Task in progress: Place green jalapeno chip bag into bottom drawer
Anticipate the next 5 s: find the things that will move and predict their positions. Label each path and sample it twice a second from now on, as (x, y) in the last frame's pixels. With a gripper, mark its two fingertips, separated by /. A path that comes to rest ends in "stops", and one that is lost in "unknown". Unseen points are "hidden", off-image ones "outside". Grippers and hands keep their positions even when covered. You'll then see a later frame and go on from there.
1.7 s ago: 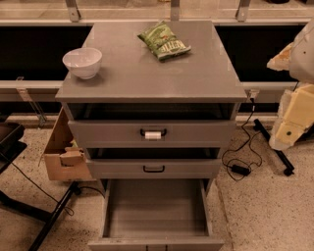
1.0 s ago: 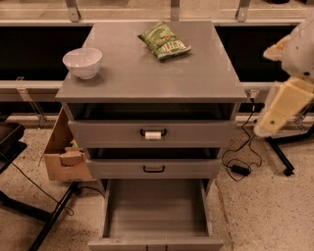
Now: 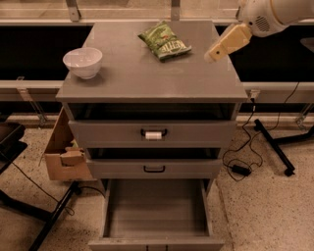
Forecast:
green jalapeno chip bag: (163, 42) (163, 42) (163, 42) (163, 42) (163, 42) (163, 42) (159, 42) (154, 42) (153, 42) (153, 40) (159, 32)
robot gripper: (208, 58)/(237, 2) (200, 54)/(230, 1) (192, 50)/(223, 0) (178, 50)/(204, 11) (163, 51)/(184, 21) (152, 52)/(168, 29) (152, 47)/(162, 33) (155, 42)/(159, 37) (155, 41)/(158, 38) (154, 37)/(157, 35) (159, 26)/(162, 23)

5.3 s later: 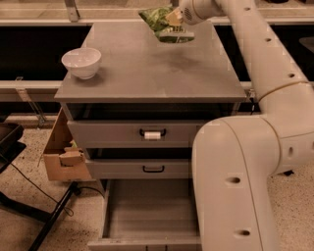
green jalapeno chip bag: (166, 26) (184, 15) (207, 7) (221, 27) (223, 76) (220, 116) (214, 125) (192, 156) (176, 178) (167, 190) (166, 193)
robot gripper: (166, 18)/(168, 15) (184, 7)/(187, 4) (208, 0)/(210, 0) (221, 11)/(224, 9) (221, 61)/(223, 56) (216, 104)/(218, 98) (211, 115)/(214, 109) (192, 148)/(194, 144) (176, 172)/(178, 168) (167, 185)/(169, 181) (167, 189)/(169, 185)

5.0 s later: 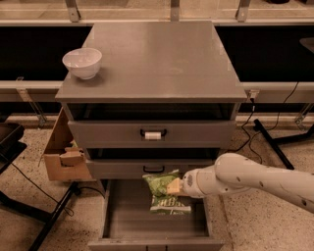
green jalapeno chip bag: (166, 193) (165, 191) (163, 189) (163, 195) (164, 200) (164, 205) (164, 210) (165, 214) stops
robot gripper: (167, 189)/(169, 185) (166, 187)/(168, 184) (164, 186)/(166, 183) (163, 191)/(166, 191) (163, 194)/(167, 195) (162, 195)/(168, 199) (161, 196)/(169, 202) (154, 191)/(185, 208) (156, 195)/(189, 209) (160, 202)/(197, 213) (171, 215)/(214, 222)

